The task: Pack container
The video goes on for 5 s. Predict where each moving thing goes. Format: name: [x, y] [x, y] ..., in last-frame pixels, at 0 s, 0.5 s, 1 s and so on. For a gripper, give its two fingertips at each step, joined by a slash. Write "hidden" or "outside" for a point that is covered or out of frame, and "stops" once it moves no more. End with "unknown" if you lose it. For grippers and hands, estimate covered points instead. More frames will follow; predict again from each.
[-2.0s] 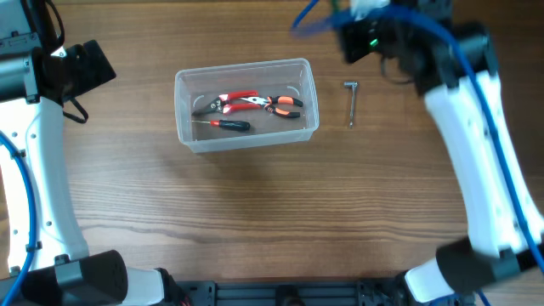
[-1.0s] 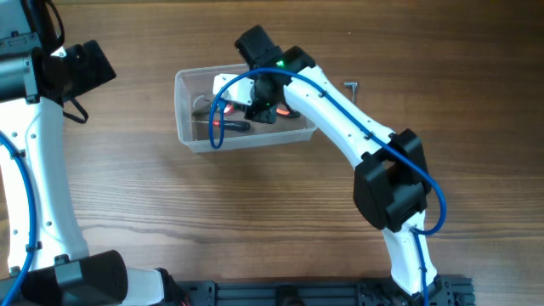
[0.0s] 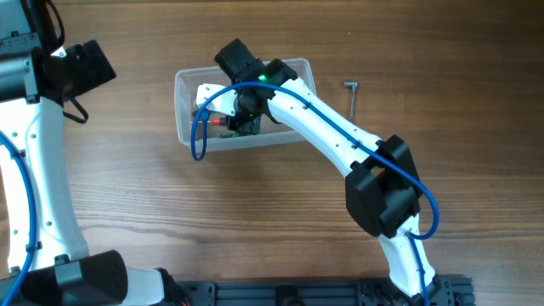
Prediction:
metal L-shaped socket wrench: [352, 103] [352, 103] [352, 103] [352, 103] [352, 103] [352, 103] [332, 86] [283, 43] hidden hidden [274, 118]
robot's right gripper: [232, 125]/[234, 114] [242, 106]/[249, 87] [370, 9]/[408, 3] [366, 83]/[390, 88] [347, 93]/[364, 97] [352, 108]/[355, 109] [355, 112]/[355, 112] [319, 31]/[319, 31] [266, 94]/[266, 93] [272, 114]/[272, 114] [275, 123]/[275, 123]

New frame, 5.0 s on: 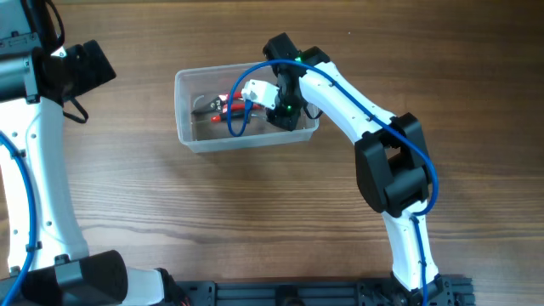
robot's right gripper: [275, 123]/[275, 123] [273, 132]/[277, 120] [269, 93]/[279, 75] [326, 37]/[359, 28] [370, 51]/[419, 60] [369, 51]/[419, 60] [369, 51]/[419, 60] [390, 38]/[445, 51] [426, 107]/[477, 125] [410, 159]/[454, 174] [406, 164]/[447, 179]

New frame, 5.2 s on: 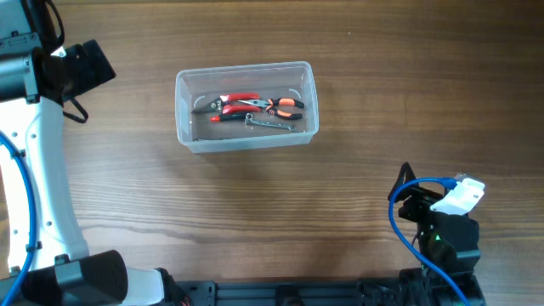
robot's left gripper: [49, 90]/[99, 67] [49, 90]/[99, 67] [49, 90]/[99, 67] [49, 90]/[99, 67] [81, 114]/[131, 97] [96, 146]/[145, 132] [121, 179]/[164, 168] [127, 183]/[169, 172] [132, 182]/[174, 172] stops

